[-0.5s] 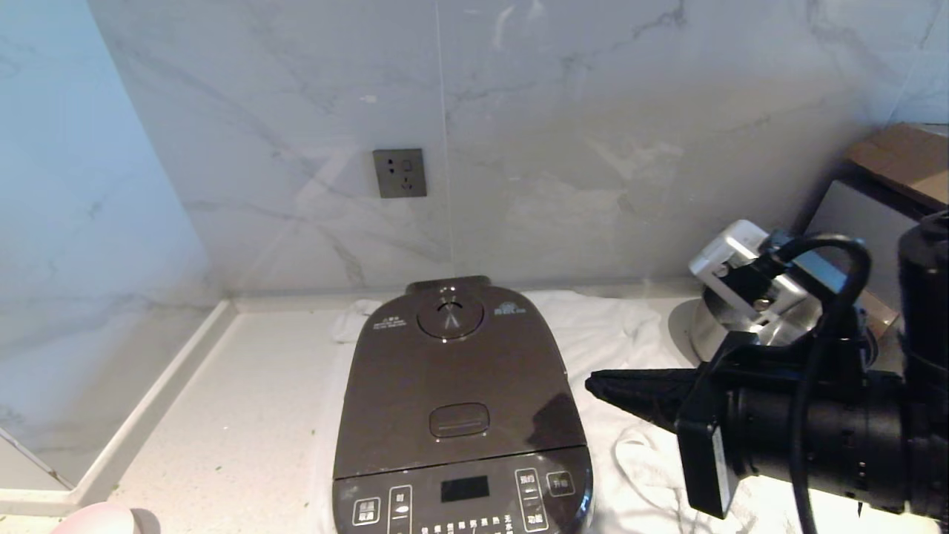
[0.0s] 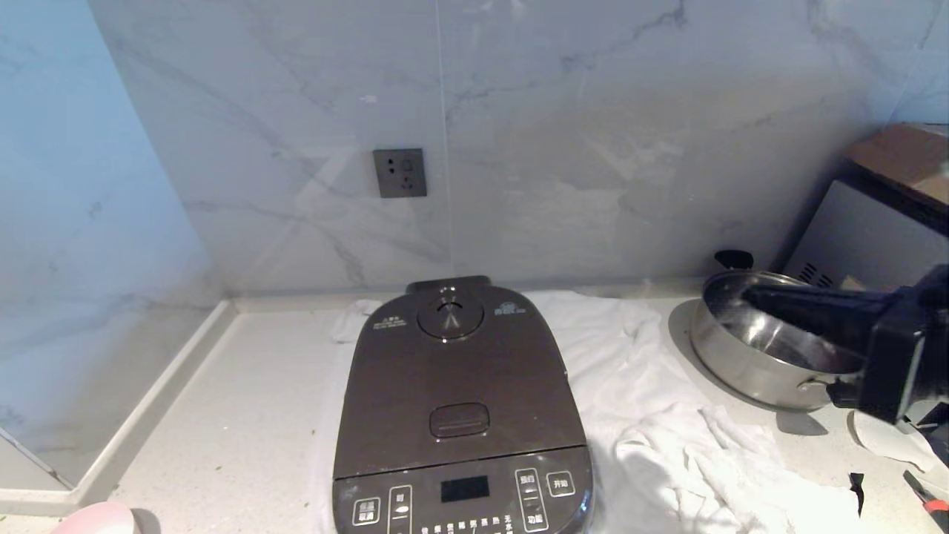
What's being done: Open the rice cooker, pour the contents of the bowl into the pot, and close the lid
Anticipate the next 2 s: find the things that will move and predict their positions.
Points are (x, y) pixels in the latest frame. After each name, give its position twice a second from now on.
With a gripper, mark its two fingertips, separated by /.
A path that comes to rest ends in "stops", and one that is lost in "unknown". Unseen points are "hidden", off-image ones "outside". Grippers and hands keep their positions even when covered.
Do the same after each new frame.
robot's right gripper: (745, 295)/(746, 294) outside outside outside outside

